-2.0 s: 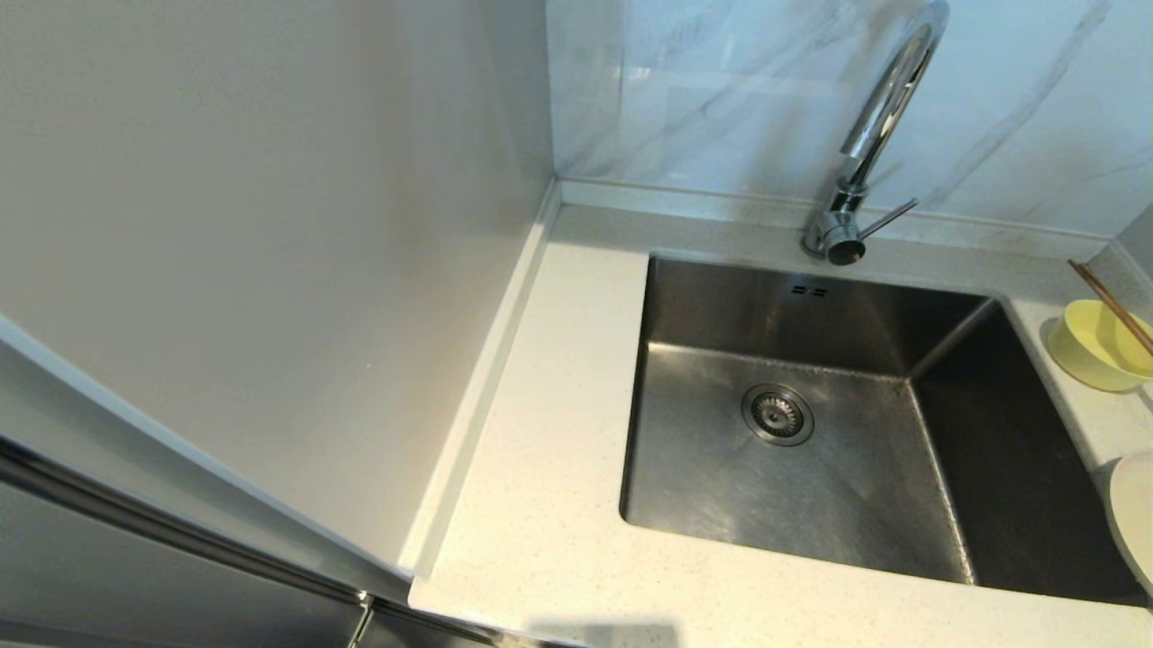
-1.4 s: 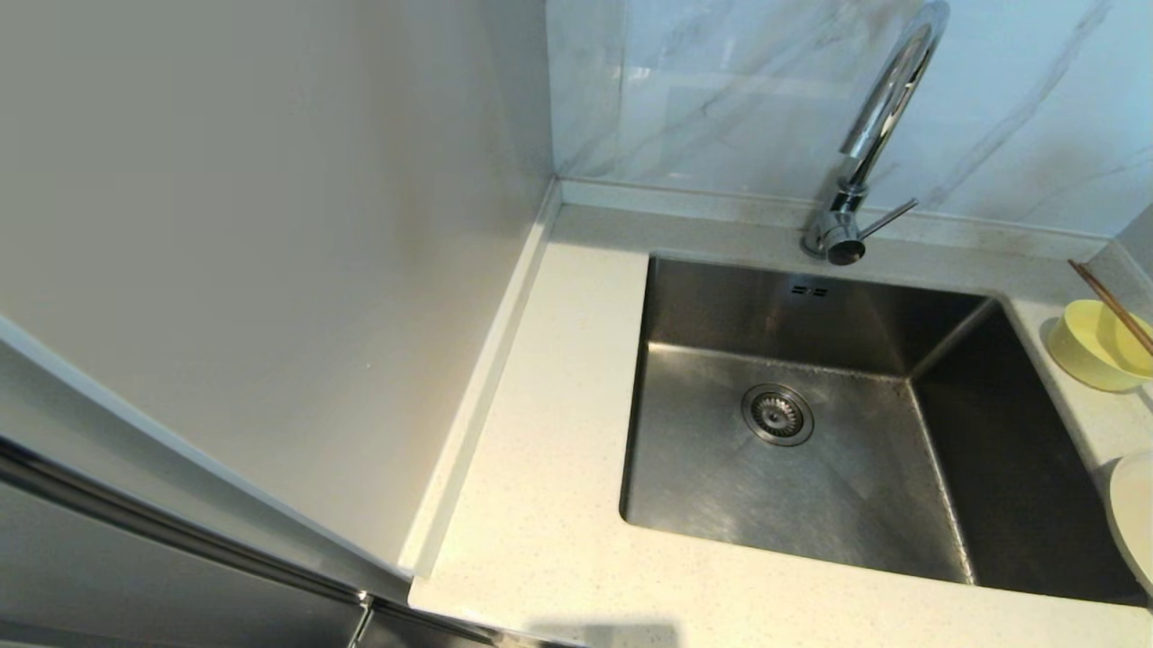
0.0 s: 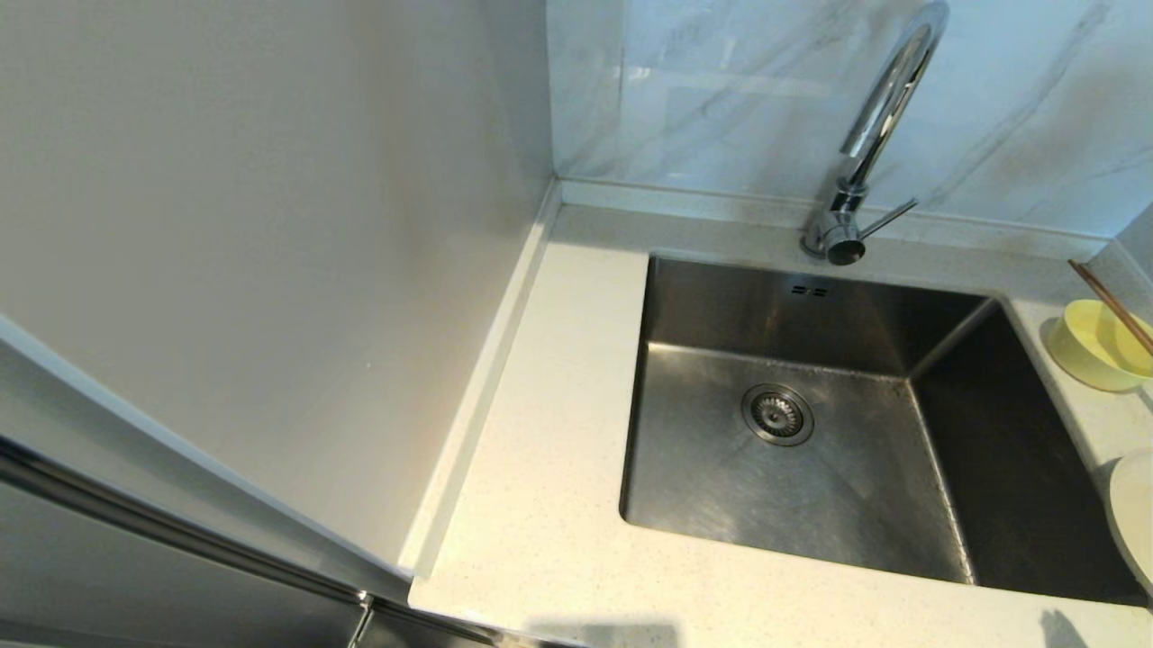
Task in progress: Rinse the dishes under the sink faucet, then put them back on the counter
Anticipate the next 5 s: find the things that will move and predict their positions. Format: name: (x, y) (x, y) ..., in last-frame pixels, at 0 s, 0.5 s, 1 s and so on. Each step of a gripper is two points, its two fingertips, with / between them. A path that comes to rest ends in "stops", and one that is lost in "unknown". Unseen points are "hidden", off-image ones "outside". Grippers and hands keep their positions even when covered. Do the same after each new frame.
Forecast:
robot's right gripper: outside outside (1114, 226)/(1116, 227) (1045, 201)/(1047, 201) (987, 177)/(989, 178) (949, 168)/(951, 169) (930, 166)/(932, 166) (919, 184)/(921, 185) (916, 225)/(918, 226) (944, 203)/(946, 203) (1117, 199)/(1120, 200)

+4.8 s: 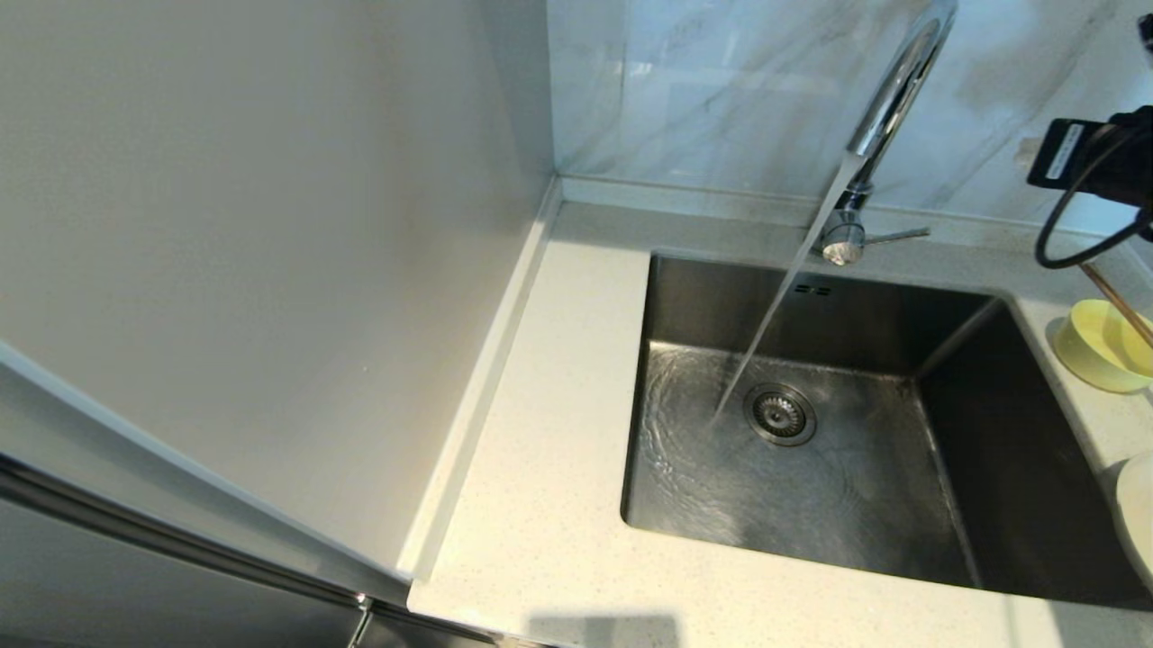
robot's right gripper: (1029, 157)/(1031, 157) outside outside outside outside (1127, 507)/outside (1088, 502)/outside (1071, 518)/outside (1103, 534)/outside (1137, 540)/(1141, 540) (1122, 528)/(1125, 528)

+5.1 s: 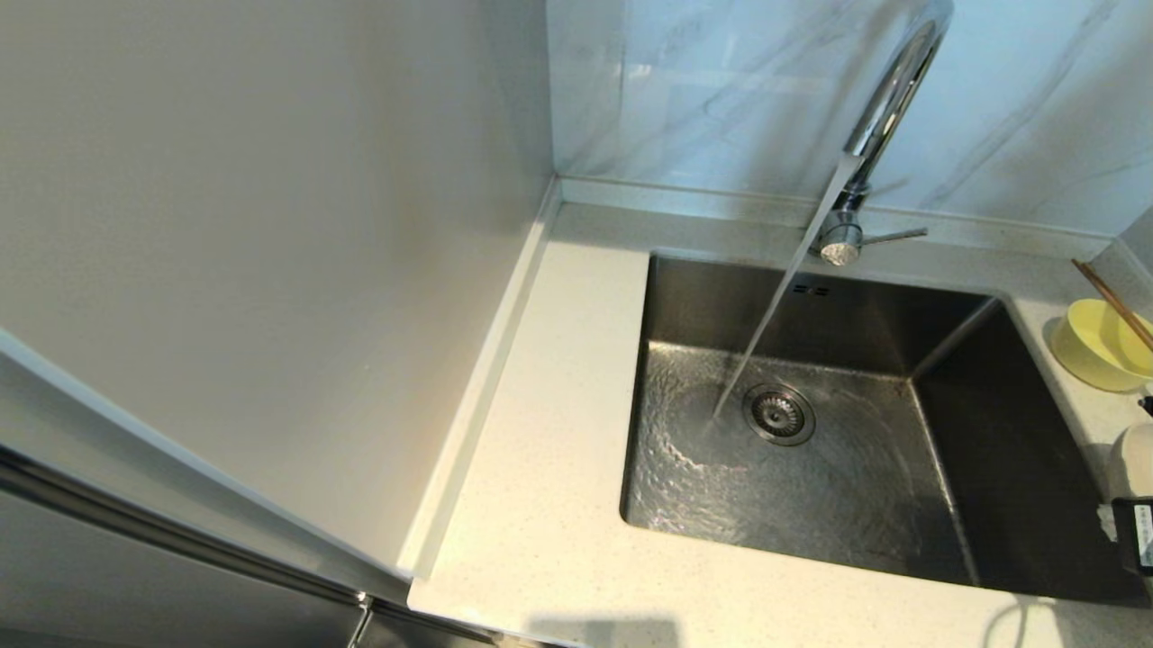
white plate: (1144, 493) (1112, 451) (1059, 409) (981, 394) (916, 371) (869, 352) (841, 341) (820, 328) (813, 321) (830, 327) (869, 338)
robot's right gripper: (1115, 522)/(1119, 522) (1069, 492)/(1072, 491) (1021, 445)/(1024, 443) (949, 428)/(951, 426) (869, 376)/(871, 375) (831, 351)/(833, 350) (798, 338)/(801, 337) (777, 335)/(779, 334) (762, 323)/(764, 322) (775, 328)/(778, 328) (814, 336)/(817, 335)

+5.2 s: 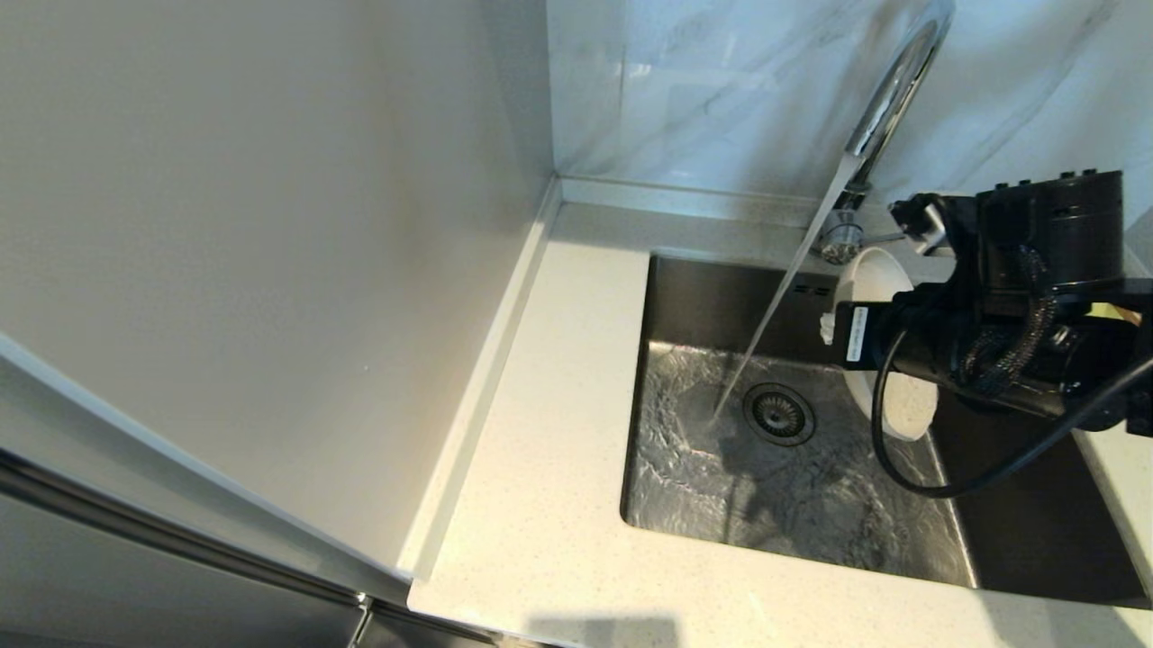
white plate: (886, 344) (907, 363) (928, 383) (947, 398) (961, 403) (976, 408) hidden hidden hidden hidden hidden
robot's right gripper: (833, 325)/(836, 325) (931, 279)/(934, 280) (1068, 193)/(1067, 197) (980, 292)/(980, 296) outside (1007, 291)/(1007, 294) (995, 314)/(996, 316) outside outside outside outside

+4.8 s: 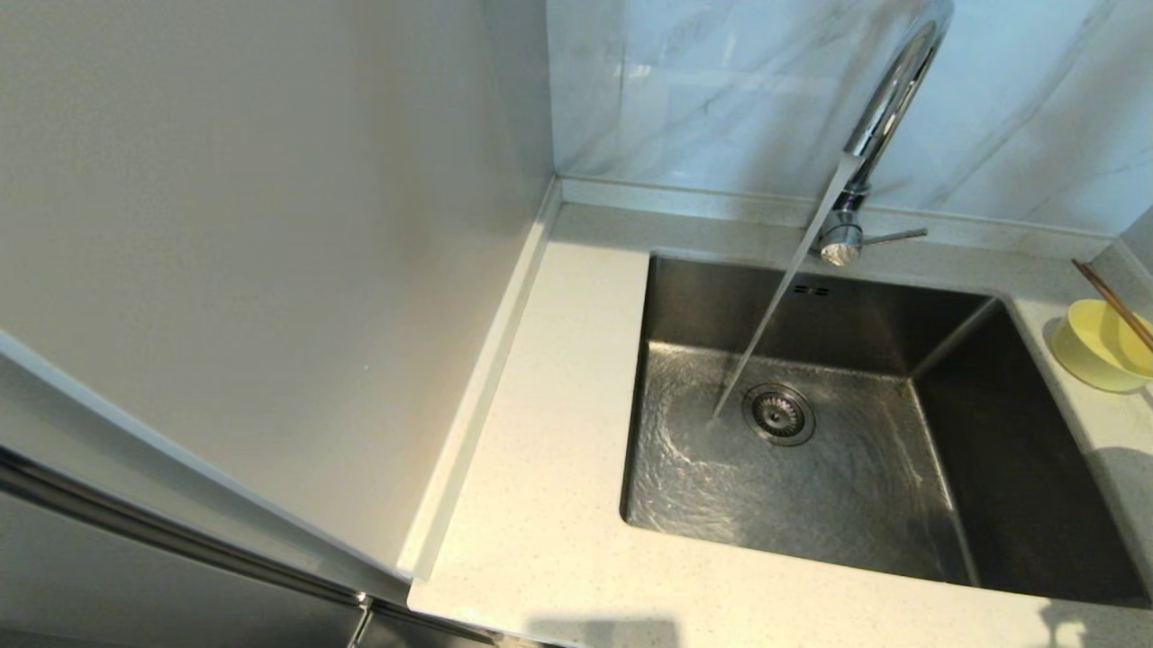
robot's right gripper: outside outside outside outside outside (1149, 587)/outside (1126, 577)/outside (1137, 523)/outside outside outside outside

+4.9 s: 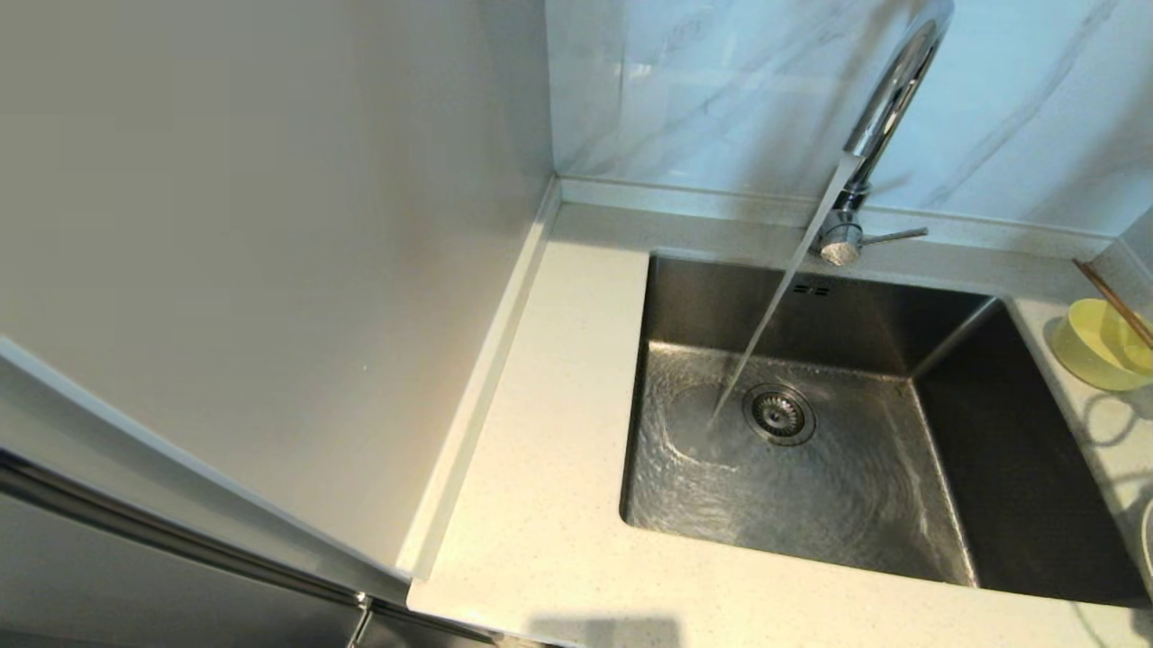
robot's right gripper: outside outside (1134, 318)/outside (1134, 323)/outside (1108, 332)/outside (1071, 289)/outside (1097, 298)/outside outside outside outside outside

